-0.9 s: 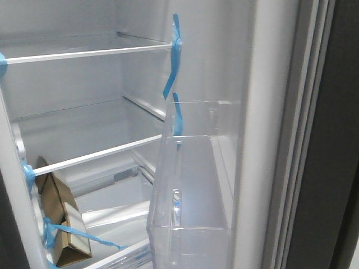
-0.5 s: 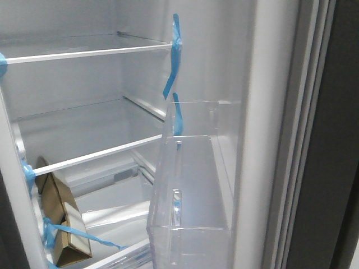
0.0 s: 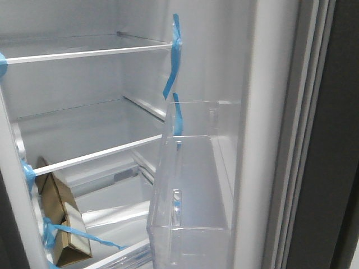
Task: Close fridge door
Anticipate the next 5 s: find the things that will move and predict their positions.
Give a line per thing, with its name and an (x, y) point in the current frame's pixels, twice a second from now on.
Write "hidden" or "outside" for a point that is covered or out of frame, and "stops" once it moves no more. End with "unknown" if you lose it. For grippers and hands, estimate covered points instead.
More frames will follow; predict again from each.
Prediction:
dark gray fridge door: (265, 141) (265, 141) (266, 141) (260, 141) (158, 134) (138, 130) (125, 130) (116, 131) (109, 132) stops

